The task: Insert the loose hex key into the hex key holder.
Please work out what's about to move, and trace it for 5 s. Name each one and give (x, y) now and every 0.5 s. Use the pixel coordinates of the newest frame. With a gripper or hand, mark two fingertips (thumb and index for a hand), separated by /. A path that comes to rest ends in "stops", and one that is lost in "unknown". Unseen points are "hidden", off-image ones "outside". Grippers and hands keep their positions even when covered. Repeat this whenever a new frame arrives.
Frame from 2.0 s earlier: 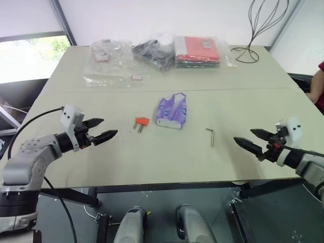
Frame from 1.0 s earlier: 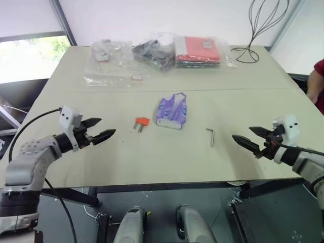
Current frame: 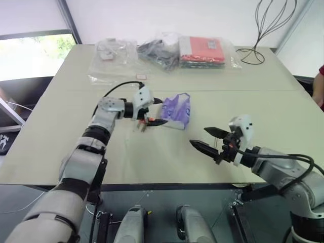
purple tissue pack: (176, 112) (175, 112) (154, 106) (119, 99) (97, 96) (93, 96) (89, 97) (88, 97) (83, 98) stops
orange hex key holder: (145, 122) (145, 122) (144, 122) (143, 122) (142, 122) (139, 122) (137, 122) (135, 123) (132, 124) (128, 127) (127, 127)
silver hex key: (216, 138) (215, 137) (214, 137) (213, 137) (212, 136) (209, 136) (207, 135) (206, 135) (203, 135) stops
left gripper: (168, 121)/(164, 102) (170, 122)/(167, 110) (152, 115)/(150, 107) (122, 106)/(119, 98) (107, 105)/(100, 92) (112, 119)/(104, 105) (117, 133)/(108, 118) (117, 138)/(108, 123) (120, 139)/(110, 124) (120, 141)/(107, 127) (122, 138)/(110, 123)
right gripper: (189, 140)/(204, 129) (194, 137)/(209, 127) (193, 135)/(209, 125) (190, 133)/(205, 122) (184, 133)/(198, 120) (165, 132)/(176, 118) (146, 132)/(154, 115) (138, 134)/(145, 117) (134, 134)/(140, 121) (132, 132)/(136, 124) (131, 130)/(139, 121)
human hand: (313, 99)/(317, 107) (312, 98)/(316, 106) (311, 97)/(315, 106) (309, 97)/(314, 106) (307, 95)/(312, 104) (303, 93)/(308, 103) (299, 92)/(304, 101) (298, 91)/(303, 100) (294, 89)/(299, 98) stops

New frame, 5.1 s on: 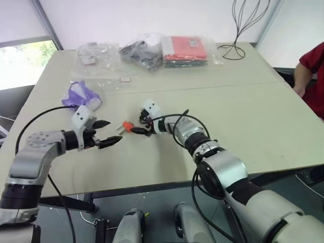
purple tissue pack: (82, 99) (82, 99) (83, 98) (85, 97) (82, 97) (81, 96) (81, 96) (81, 96) (81, 96) (84, 96) (89, 95)
orange hex key holder: (127, 127) (127, 128) (133, 121) (142, 112) (155, 93) (159, 90) (161, 88) (161, 88) (161, 90) (154, 103) (154, 120)
left gripper: (123, 137)/(111, 123) (124, 137)/(113, 122) (125, 134)/(114, 119) (125, 128)/(114, 114) (138, 110)/(129, 97) (161, 97)/(155, 84) (171, 92)/(167, 83) (170, 91)/(168, 88) (170, 94)/(168, 91) (163, 107)/(161, 104) (161, 125)/(160, 122)
right gripper: (130, 130)/(140, 120) (123, 138)/(131, 127) (133, 128)/(137, 119) (144, 116)/(146, 111) (160, 97)/(161, 88) (166, 94)/(165, 83) (168, 92)/(167, 81) (167, 92)/(167, 81) (172, 96)/(173, 83) (188, 116)/(195, 96) (196, 131)/(210, 126)
human hand: (293, 89)/(298, 97) (294, 89)/(298, 97) (295, 89)/(300, 98) (297, 90)/(301, 98) (295, 89)/(300, 97) (296, 88)/(301, 96) (296, 88)/(301, 96) (296, 88)/(301, 96) (296, 88)/(301, 96) (297, 89)/(303, 98) (302, 91)/(307, 101)

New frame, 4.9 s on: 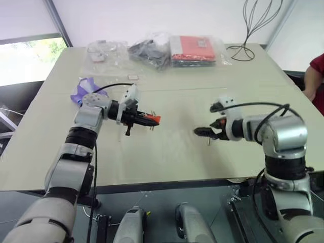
orange hex key holder: (152, 119) (159, 123) (160, 124) (165, 109) (170, 95) (175, 93) (176, 93) (176, 93) (177, 96) (178, 93) (177, 93)
silver hex key: (209, 135) (207, 135) (207, 137) (196, 88) (182, 63) (181, 70) (184, 70) (184, 70) (181, 72) (182, 73) (184, 73)
left gripper: (159, 124)/(158, 121) (167, 127)/(165, 124) (168, 128)/(167, 125) (172, 114)/(171, 110) (178, 100)/(177, 96) (184, 98)/(181, 95) (185, 99)/(182, 95) (185, 98)/(183, 94) (185, 102)/(183, 98) (187, 98)/(184, 95) (187, 98)/(184, 94)
right gripper: (194, 131)/(210, 125) (203, 133)/(212, 129) (199, 136)/(205, 133) (191, 86)/(193, 84) (179, 60)/(182, 58) (178, 66)/(180, 65) (181, 66)/(183, 65) (181, 66)/(183, 65) (178, 66)/(180, 66) (178, 66)/(180, 66) (181, 67)/(183, 66)
human hand: (303, 92)/(308, 101) (297, 90)/(304, 100) (292, 93)/(299, 103) (298, 92)/(304, 101) (301, 91)/(307, 100) stops

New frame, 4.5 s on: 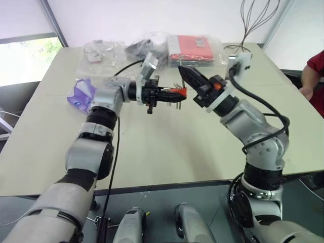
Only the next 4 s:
orange hex key holder: (178, 93) (177, 93) (177, 92) (177, 93) (177, 94) (177, 95) (165, 104) (161, 120) (167, 124)
silver hex key: (182, 73) (184, 73) (186, 73) (186, 78) (184, 87) (182, 96) (171, 106) (165, 122) (170, 128)
left gripper: (187, 98)/(184, 95) (187, 98)/(184, 94) (186, 97)/(184, 93) (186, 97)/(184, 94) (185, 98)/(183, 95) (184, 100)/(182, 96) (173, 108)/(170, 105) (164, 121)/(160, 117) (154, 116)/(145, 108)
right gripper: (178, 66)/(180, 66) (181, 67)/(183, 66) (184, 68)/(187, 67) (184, 73)/(189, 70) (178, 82)/(189, 77) (173, 92)/(189, 84) (190, 98)/(205, 89) (184, 101)/(199, 93) (184, 102)/(199, 94)
human hand: (299, 90)/(306, 100) (300, 90)/(306, 100) (300, 91)/(307, 100) (301, 91)/(308, 101) (301, 92)/(309, 102) (302, 92)/(311, 103) (301, 92)/(311, 103) (303, 93)/(313, 104) (305, 95)/(315, 106)

